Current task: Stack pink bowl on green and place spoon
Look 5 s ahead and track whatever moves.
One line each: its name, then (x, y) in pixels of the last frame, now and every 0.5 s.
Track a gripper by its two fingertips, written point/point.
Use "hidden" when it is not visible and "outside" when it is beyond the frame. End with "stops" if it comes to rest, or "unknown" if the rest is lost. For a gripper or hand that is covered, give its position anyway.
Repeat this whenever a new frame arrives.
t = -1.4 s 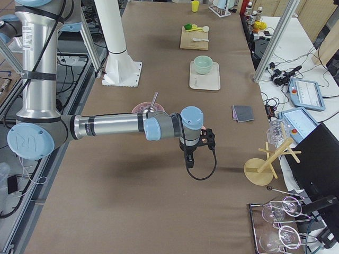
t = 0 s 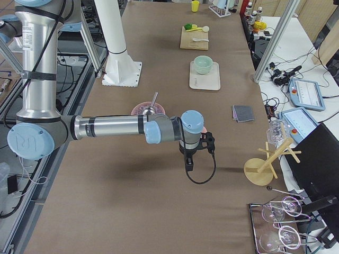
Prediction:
small pink bowl: (194, 134) (194, 134) (194, 134) (194, 134) (194, 134) (194, 134) (194, 134) (194, 134) (197, 118) (200, 92) (204, 67)
left gripper: (187, 171)/(192, 170) (188, 170)/(192, 170) (188, 170)/(193, 169) (189, 169)/(194, 169) (196, 162)/(200, 161) (203, 154)/(207, 153) (205, 148)/(209, 148) (203, 145)/(207, 145) (204, 128)/(207, 128) (203, 101)/(206, 100) (202, 73)/(205, 72)
right gripper: outside outside outside outside outside outside outside (194, 2)/(196, 2) (197, 9)/(199, 9) (200, 16)/(202, 16) (203, 24)/(206, 24)

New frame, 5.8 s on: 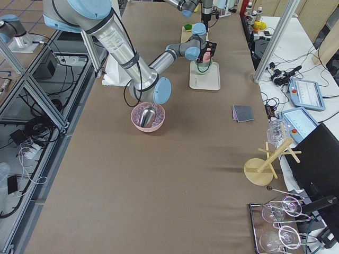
white spoon: (200, 40) (200, 40) hidden hidden hidden (204, 52) (205, 54) (207, 57) (209, 60) stops
left gripper: (199, 62)/(201, 61) (199, 64)/(201, 63) (199, 66)/(202, 66) (200, 78)/(203, 77) (204, 99)/(207, 99) (207, 121)/(210, 121) (208, 135)/(211, 135) (207, 145)/(211, 145) (207, 155)/(211, 155) (206, 167)/(210, 166) (208, 172)/(212, 172)
right gripper: (205, 32)/(208, 32) (204, 38)/(206, 38) (203, 39)/(206, 39) (204, 41)/(206, 41) (204, 45)/(207, 45) (205, 50)/(207, 50) (205, 46)/(207, 46) (205, 37)/(207, 37) (204, 29)/(207, 29) outside outside

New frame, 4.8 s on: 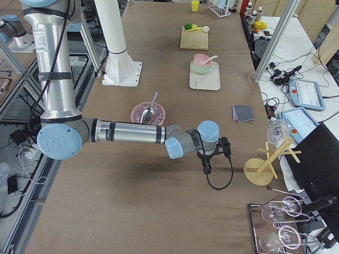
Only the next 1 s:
left gripper: (206, 174)/(210, 174) (211, 169)/(215, 169) (209, 172)/(214, 172)

